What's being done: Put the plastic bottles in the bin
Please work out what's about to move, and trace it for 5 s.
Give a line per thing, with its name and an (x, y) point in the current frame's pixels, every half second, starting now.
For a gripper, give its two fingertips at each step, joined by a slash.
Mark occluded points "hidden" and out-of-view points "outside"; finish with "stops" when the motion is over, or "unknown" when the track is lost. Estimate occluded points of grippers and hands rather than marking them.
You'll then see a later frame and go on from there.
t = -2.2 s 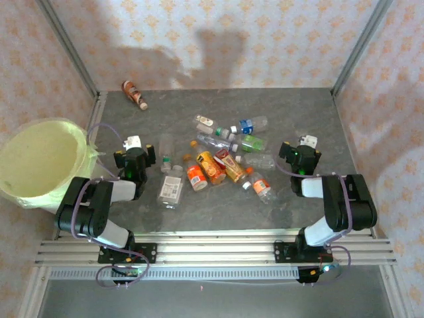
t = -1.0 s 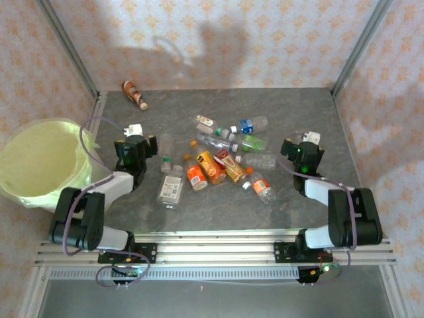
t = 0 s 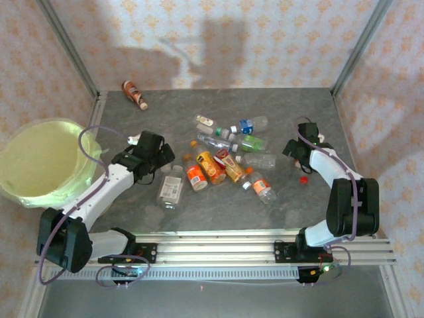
square clear bottle with white label: (171, 187) (171, 187) (171, 187) (174, 185) (174, 175) (154, 122) hidden hidden hidden hidden hidden
white bin with yellow-green liner: (54, 168) (54, 168) (54, 168) (54, 168) (54, 168) (55, 169) (56, 169) (57, 169) (58, 170) (62, 171) (63, 172)
robot's left gripper: (145, 164)/(167, 153) (154, 191)/(179, 190) (159, 193)/(182, 197) (164, 193)/(183, 198) (162, 186)/(182, 189) (147, 139)/(171, 137) (96, 110)/(122, 104) (36, 162)/(58, 144) (61, 167)/(80, 150) (73, 169)/(90, 151) (75, 173)/(93, 153)
robot's right gripper: (292, 151)/(313, 162) (293, 149)/(314, 160) (296, 142)/(316, 154) (295, 137)/(315, 150) (289, 133)/(309, 145) (286, 124)/(304, 135) (286, 122)/(304, 132) (284, 125)/(304, 135) (283, 127)/(303, 137) (282, 131)/(301, 141) (278, 132)/(297, 141)

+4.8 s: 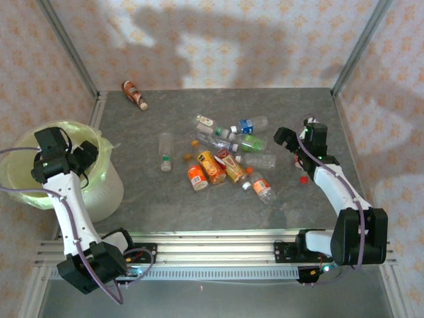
clear bottle with orange cap and label: (262, 186) (262, 186) (262, 186) (262, 186) (262, 186) (262, 184) (259, 179) (246, 155) (224, 142) (212, 138) (207, 136)
robot's left gripper: (75, 173)/(92, 153) (70, 171)/(90, 150) (60, 168)/(82, 145) (75, 149)/(94, 128) (91, 141)/(105, 122) (134, 131)/(152, 118) (159, 131)/(180, 121) (171, 131)/(192, 123) (194, 140)/(213, 135) (201, 139)/(215, 135) (205, 135)/(214, 133)
robot's right gripper: (280, 133)/(299, 142) (274, 131)/(293, 140) (267, 133)/(286, 140) (255, 154)/(274, 160) (252, 180)/(273, 185) (255, 189)/(274, 192) (259, 190)/(272, 192) (249, 170)/(260, 171) (219, 152)/(228, 150) (204, 149)/(212, 146) (201, 149)/(212, 145)

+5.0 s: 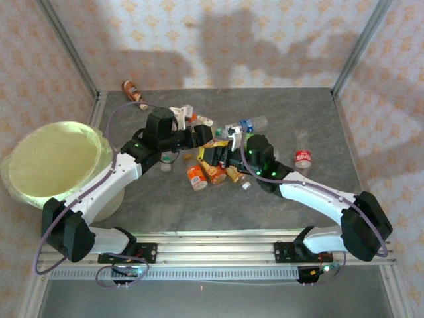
clear bottle with orange cap and label: (207, 136) (187, 140) (143, 121) hidden (28, 176) (29, 179) hidden hidden hidden hidden hidden
robot's left gripper: (205, 135)/(214, 133) (185, 138)/(196, 134) (135, 115)/(151, 111) (48, 126)/(67, 117) (17, 179)/(32, 166) (19, 187)/(34, 173) (21, 177)/(40, 158) (56, 148)/(77, 127) (128, 108)/(155, 97) (159, 119)/(184, 114) (155, 134)/(178, 132)
robot's right gripper: (201, 150)/(212, 145) (207, 147)/(226, 141) (217, 142)/(239, 139) (220, 143)/(243, 140) (221, 146)/(244, 141) (219, 149)/(241, 144) (219, 149)/(241, 144) (219, 149)/(241, 144) (222, 149)/(244, 145) (238, 149)/(262, 149) (241, 149)/(265, 150)

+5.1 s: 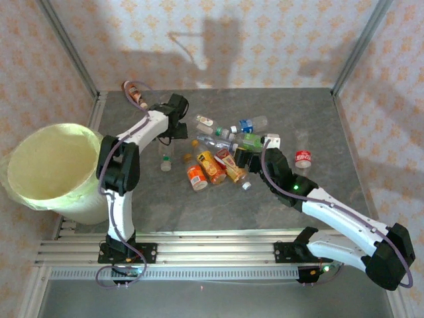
clear bottle with green neck band: (166, 152) (166, 152) (167, 149) (170, 143) (169, 131) (160, 117) (123, 112) hidden hidden hidden hidden
robot's left gripper: (156, 136)/(178, 135) (158, 144)/(178, 143) (162, 147)/(174, 147) (163, 136)/(175, 135) (165, 127)/(177, 126) (157, 109)/(170, 108) (118, 96)/(135, 93) (39, 128)/(56, 118) (37, 163)/(51, 151) (42, 169)/(55, 158) (47, 172)/(66, 158)
robot's right gripper: (241, 149)/(265, 150) (242, 151)/(267, 152) (243, 151)/(267, 152) (239, 153)/(263, 153) (231, 157)/(253, 153) (225, 155)/(247, 149) (222, 155)/(243, 149) (221, 154)/(243, 148) (221, 155)/(242, 149) (217, 156)/(239, 150) (215, 156)/(236, 150)

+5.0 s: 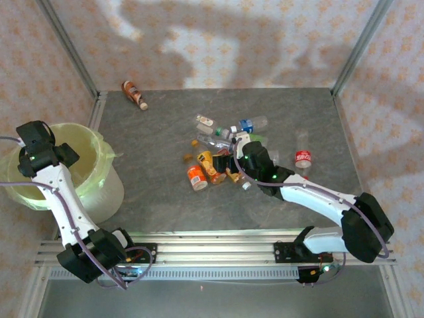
unlabelled clear bottle with white cap: (260, 156) (260, 156) (260, 156) (260, 156) (260, 156) (260, 156) (260, 157) (261, 156) (258, 147) (249, 139) (240, 135)
robot's left gripper: (47, 172)/(66, 158) (53, 164)/(73, 146) (72, 145)/(93, 123) (126, 117)/(150, 103) (138, 112)/(160, 99) (132, 117)/(155, 102) (133, 119)/(155, 104) (136, 122)/(158, 108) (152, 122)/(174, 110) (196, 123)/(216, 125) (223, 134)/(239, 146)
robot's right gripper: (215, 156)/(236, 150) (216, 155)/(237, 150) (219, 158)/(241, 153) (248, 153)/(270, 157) (259, 149)/(274, 168) (261, 149)/(268, 170) (267, 151)/(272, 168) (269, 149)/(273, 161) (270, 132)/(277, 142) (248, 122)/(256, 129) (236, 117)/(242, 123)

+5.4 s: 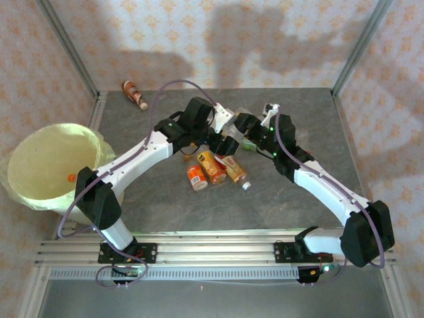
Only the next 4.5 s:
unlabelled clear bottle with white cap: (233, 131) (226, 128) (220, 124) (207, 118) (170, 105) (99, 105) hidden hidden hidden hidden
robot's left gripper: (226, 136)/(238, 146) (229, 133)/(239, 141) (217, 133)/(229, 140) (200, 125)/(214, 130) (165, 113)/(182, 115) (96, 116)/(116, 110) (53, 148)/(68, 134) (52, 167)/(58, 150) (57, 160)/(62, 133) (61, 143)/(67, 115)
robot's right gripper: (235, 117)/(242, 122) (233, 115)/(244, 125) (242, 108)/(255, 120) (247, 112)/(263, 122) (244, 117)/(262, 125) (241, 119)/(259, 127) (237, 121)/(255, 129) stops

